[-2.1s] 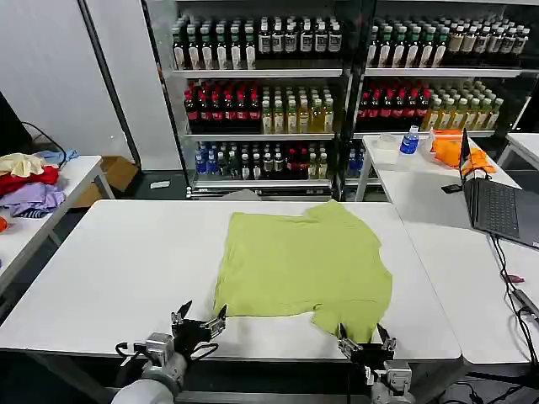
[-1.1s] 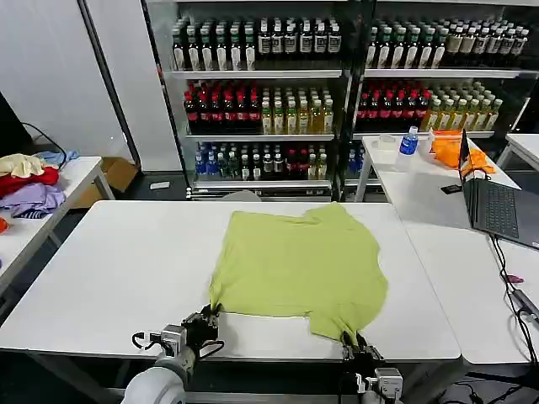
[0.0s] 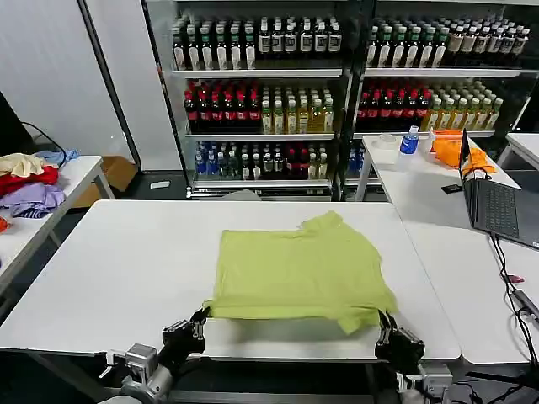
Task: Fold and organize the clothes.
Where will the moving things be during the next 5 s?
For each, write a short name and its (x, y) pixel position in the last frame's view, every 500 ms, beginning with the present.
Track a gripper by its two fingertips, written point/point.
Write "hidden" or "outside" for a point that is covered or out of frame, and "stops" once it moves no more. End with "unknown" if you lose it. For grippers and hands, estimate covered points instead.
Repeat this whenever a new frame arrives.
lime green T-shirt: (305, 274) (301, 264) (301, 262) (302, 262) (302, 263) (302, 263) (300, 265) (302, 273) (302, 289) (301, 294) (301, 295)
robot's left gripper: (208, 310)/(209, 310) (211, 292)/(211, 293) (206, 276)/(233, 283) (203, 273)/(231, 278) (204, 285)/(231, 290) (219, 297)/(219, 297) (219, 303)/(220, 303) (221, 311)/(221, 311) (203, 329)/(233, 334) (190, 327)/(222, 333) (186, 299)/(216, 303)
robot's right gripper: (379, 298)/(379, 298) (372, 268)/(372, 268) (348, 267)/(377, 261) (352, 264)/(381, 259) (371, 278)/(401, 276) (381, 287)/(381, 287) (377, 295)/(377, 295) (382, 303)/(382, 303) (377, 317)/(409, 315) (381, 303)/(415, 301) (356, 255)/(385, 253)

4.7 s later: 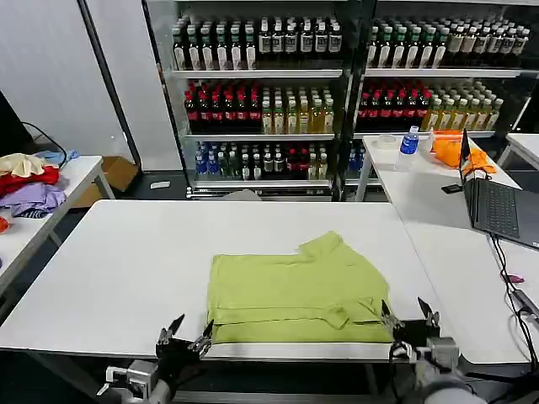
lime green T-shirt: (301, 295) (301, 295) (299, 295) (297, 294) (295, 293) (295, 293) (296, 297) (297, 302) (298, 306) (298, 308) (298, 311)
robot's left gripper: (184, 318)/(215, 324) (192, 287)/(219, 291) (200, 261)/(225, 264) (217, 257)/(217, 257) (222, 260)/(223, 260) (222, 257)/(223, 257) (218, 252)/(219, 252) (218, 268)/(219, 268) (219, 292)/(220, 292) (207, 290)/(232, 299) (205, 296)/(232, 302)
robot's right gripper: (375, 284)/(407, 282) (345, 243)/(372, 242) (329, 228)/(353, 227) (332, 237)/(332, 237) (331, 242)/(331, 242) (334, 236)/(334, 236) (348, 228)/(348, 228) (362, 245)/(362, 245) (374, 270)/(374, 270) (360, 283)/(390, 282) (371, 288)/(403, 288)

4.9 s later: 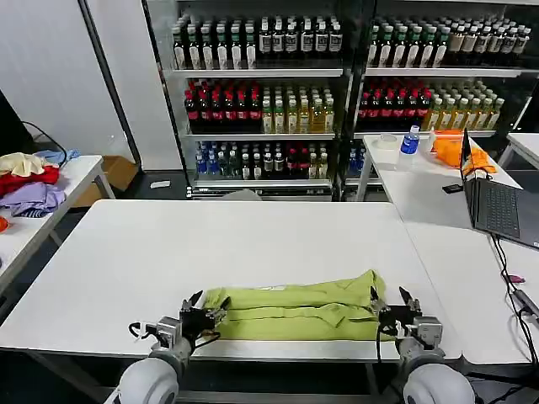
lime green T-shirt: (298, 311) (299, 311) (299, 311) (267, 305) (234, 297) (239, 296) (258, 299) (260, 301) stops
robot's left gripper: (204, 294)/(230, 300) (222, 305)/(222, 305) (224, 309)/(224, 309) (193, 291)/(194, 291) (148, 267)/(149, 267) (190, 255)/(190, 255) (237, 262)/(237, 261) (262, 271)/(282, 264) (270, 274)/(291, 268) (224, 279)/(246, 274) (214, 291)/(236, 285)
robot's right gripper: (369, 287)/(400, 287) (375, 289)/(407, 288) (376, 287)/(408, 288) (377, 282)/(410, 282) (375, 277)/(408, 278) (372, 277)/(404, 277) (366, 277)/(398, 276) (365, 275)/(397, 274) (360, 273)/(392, 272) stops

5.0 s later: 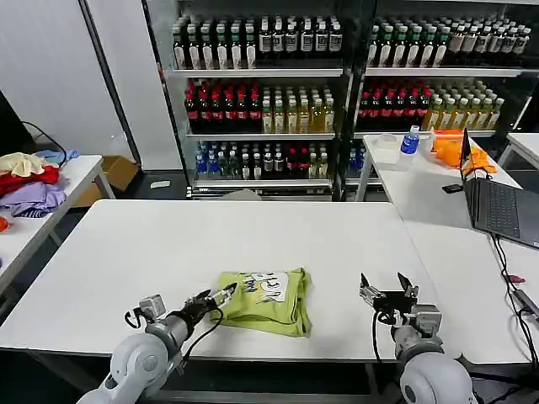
lime green T-shirt: (262, 303) (263, 303) (238, 294) (208, 284) (178, 273) (139, 261) (163, 272) (197, 272) (231, 272) (238, 272) (239, 272)
robot's left gripper: (214, 291)/(236, 285) (227, 291)/(236, 288) (233, 292)/(233, 292) (227, 287)/(227, 286) (158, 253)/(158, 253) (137, 239)/(137, 239) (192, 263)/(192, 263) (236, 254)/(260, 266) (278, 248)/(302, 259) (241, 245)/(267, 252) (195, 260)/(222, 263)
robot's right gripper: (361, 272)/(393, 271) (362, 273)/(394, 272) (362, 275)/(393, 274) (364, 275)/(395, 274) (369, 269)/(401, 269) (366, 270)/(398, 270) (371, 279)/(404, 279) (375, 282)/(408, 282) (370, 277)/(403, 276) (325, 261)/(354, 260) (272, 245)/(296, 245)

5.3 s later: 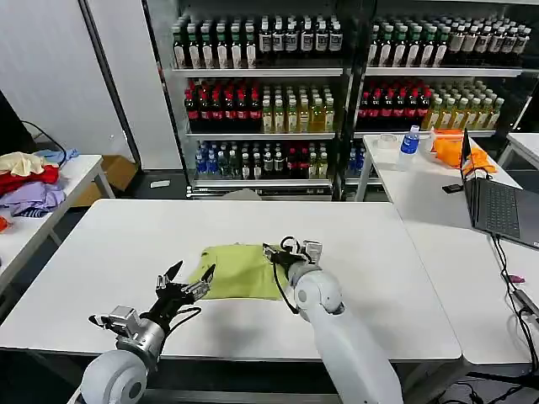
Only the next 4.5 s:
lime green T-shirt: (240, 272) (246, 265) (263, 255) (282, 246) stops
robot's right gripper: (272, 244)/(272, 244) (271, 242)/(271, 242) (291, 231)/(291, 231) (296, 220)/(318, 215) (308, 205)/(331, 200) (337, 221)/(366, 217) (347, 243)/(377, 238) (349, 247)/(380, 241) stops

